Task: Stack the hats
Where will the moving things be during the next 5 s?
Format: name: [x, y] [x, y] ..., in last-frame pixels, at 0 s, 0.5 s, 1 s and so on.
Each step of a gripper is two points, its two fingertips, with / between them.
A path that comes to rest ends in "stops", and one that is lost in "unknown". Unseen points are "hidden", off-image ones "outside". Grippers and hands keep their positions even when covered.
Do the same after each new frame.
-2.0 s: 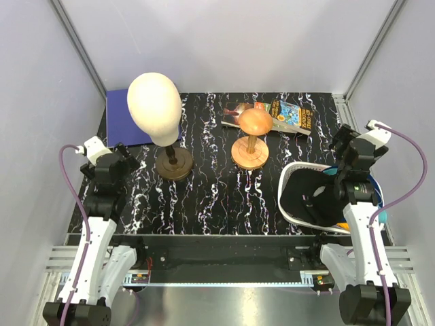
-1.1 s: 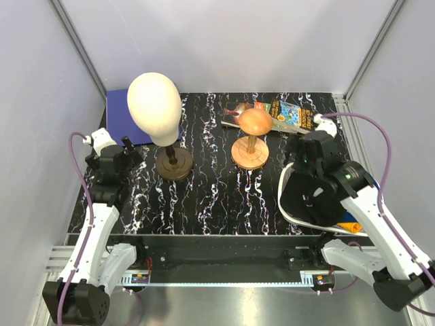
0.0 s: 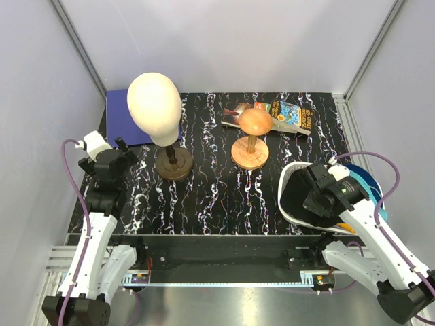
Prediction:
black baseball cap: [315, 198] [307, 155] [261, 100] [241, 64] [228, 61] [222, 61] [239, 60] [222, 56] [192, 55] [163, 75] [157, 91]
robot's left gripper: [102, 164]/[125, 150] [84, 133]/[113, 123] [125, 90]/[152, 97] [221, 108]/[242, 121] [231, 95]/[256, 103] [238, 97]/[250, 100] [242, 100]/[242, 100] [224, 87]/[224, 87] [187, 79]/[187, 79] [166, 105]/[166, 105] [164, 121]/[164, 121]
robot's right gripper: [312, 207]/[312, 207] [317, 137]/[317, 137] [278, 74]/[278, 74] [255, 35]/[255, 35] [241, 36]/[241, 36] [235, 37]/[235, 37] [238, 38]/[238, 38] [237, 57]/[268, 56] [263, 65]/[295, 67] [260, 69]/[292, 69] [260, 69]/[292, 69]

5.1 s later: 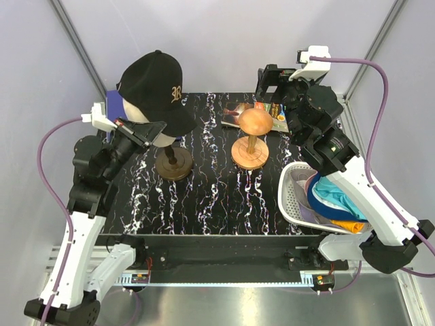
black baseball cap: [157, 93] [156, 99] [157, 108] [157, 115] [152, 113] [145, 106] stops
cream mannequin head on dark stand: [158, 126] [155, 127] [155, 128] [155, 129] [151, 127] [145, 122] stops
robot's left gripper: [164, 122]/[164, 122] [164, 128]/[164, 128] [164, 138]/[164, 138] [163, 148]/[163, 148] [154, 139]/[154, 139] [150, 139]/[154, 133] [127, 161]/[144, 153] [131, 175]/[153, 169] [162, 177]/[185, 176] [162, 173]/[185, 171] [162, 173]/[185, 171]
robot's right gripper: [261, 69]/[292, 69] [261, 70]/[293, 70] [258, 72]/[290, 71] [257, 75]/[289, 74] [256, 77]/[287, 76] [255, 79]/[286, 77] [257, 85]/[286, 85] [303, 134]/[326, 146] [311, 158]/[335, 164] [316, 166]/[335, 165] [314, 173]/[329, 171]

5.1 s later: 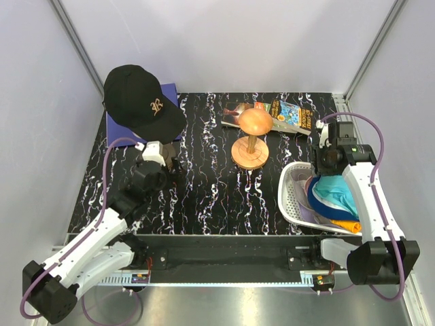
turquoise bucket hat: [347, 194] [345, 196] [346, 188] [348, 180] [347, 162] [298, 106] [236, 78] [232, 74] [240, 80] [241, 88] [244, 97]
robot's left gripper: [162, 173]/[185, 171] [164, 171]/[187, 170] [167, 169]/[190, 168] [168, 166]/[191, 167] [170, 164]/[193, 167] [169, 166]/[191, 169] [165, 166]/[188, 169] [187, 158]/[210, 169] [221, 98]/[250, 106] [223, 82]/[250, 84] [246, 79]/[246, 79]
robot's right gripper: [314, 173]/[328, 172] [318, 180]/[330, 178] [319, 188]/[331, 186] [336, 164]/[336, 164] [344, 135]/[344, 135] [320, 70]/[320, 70] [243, 53]/[243, 53] [244, 49]/[244, 49] [241, 63]/[241, 63] [242, 61]/[242, 61] [241, 67]/[241, 67]

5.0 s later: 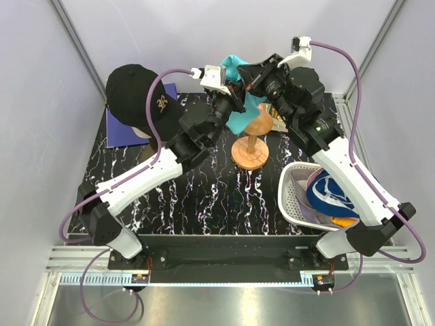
turquoise bucket hat: [243, 95] [253, 112] [247, 98] [245, 93] [246, 94] [245, 94] [249, 80] [260, 96] [259, 108] [250, 120] [252, 128]
robot's left gripper: [245, 78]/[245, 78] [251, 94]/[251, 94] [235, 76]/[235, 76] [237, 75]/[237, 75] [238, 75]/[238, 75] [236, 77]/[236, 77] [230, 68]/[230, 68] [242, 88]/[242, 88] [218, 100]/[236, 113] [213, 116]/[235, 133] [218, 128]/[241, 138]
robot's right gripper: [240, 66]/[240, 66] [252, 80]/[252, 80] [275, 72]/[288, 76] [264, 96]/[282, 90] [258, 104]/[275, 94] [260, 98]/[260, 98] [280, 64]/[280, 64] [292, 92]/[292, 92] [280, 111]/[280, 111] [266, 137]/[266, 137] [259, 154]/[259, 154]

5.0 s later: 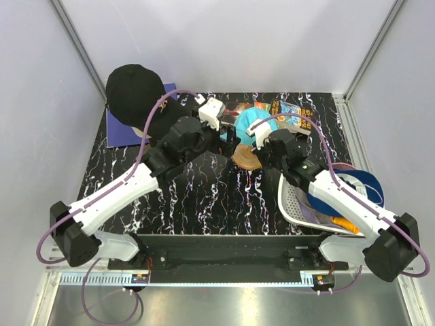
turquoise bucket hat: [252, 128] [255, 130] [255, 133] [255, 135] [254, 136] stops
dark blue bucket hat: [343, 193] [343, 193] [343, 193] [343, 193] [343, 193] [343, 193] [341, 177] [324, 119] [293, 82] [259, 88] [259, 96]
robot's left gripper: [218, 128]/[240, 139] [229, 129]/[246, 135] [234, 132]/[245, 135] [229, 146]/[238, 149] [224, 150]/[240, 156] [219, 143]/[238, 155] [215, 137]/[235, 149] [209, 128]/[231, 141] [200, 124]/[224, 136] [196, 123]/[221, 134] [200, 125]/[224, 136]
robot's right gripper: [259, 153]/[259, 153] [257, 162]/[260, 160] [255, 169]/[271, 158] [294, 124]/[317, 128] [310, 156]/[331, 167] [311, 172]/[332, 184] [325, 170]/[325, 170] [345, 77]/[345, 77] [286, 40]/[286, 40] [257, 72]/[257, 72] [259, 101]/[259, 101]

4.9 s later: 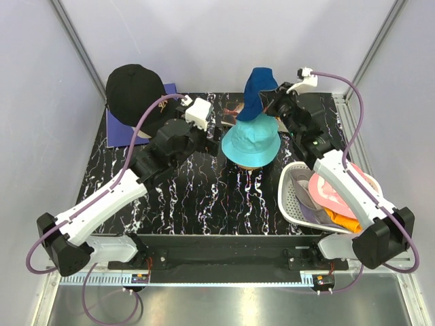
dark blue bucket hat: [259, 94] [258, 105] [256, 115] [256, 124] [257, 128] [256, 132] stops
robot's left gripper: [198, 124]/[222, 135] [208, 129]/[232, 139] [226, 135]/[247, 141] [229, 148]/[246, 150] [228, 149]/[244, 150] [228, 135]/[245, 138] [227, 130]/[244, 131] [224, 129]/[241, 130] [228, 142]/[243, 145] [230, 147]/[244, 150] [228, 155]/[242, 158]
robot's right gripper: [261, 92]/[261, 92] [262, 124]/[262, 124] [267, 136]/[267, 136] [269, 139]/[269, 139] [274, 141]/[274, 142] [273, 146]/[274, 146] [279, 138]/[295, 143] [293, 115]/[306, 121] [284, 126]/[291, 132] [277, 133]/[283, 139] [276, 137]/[282, 143]

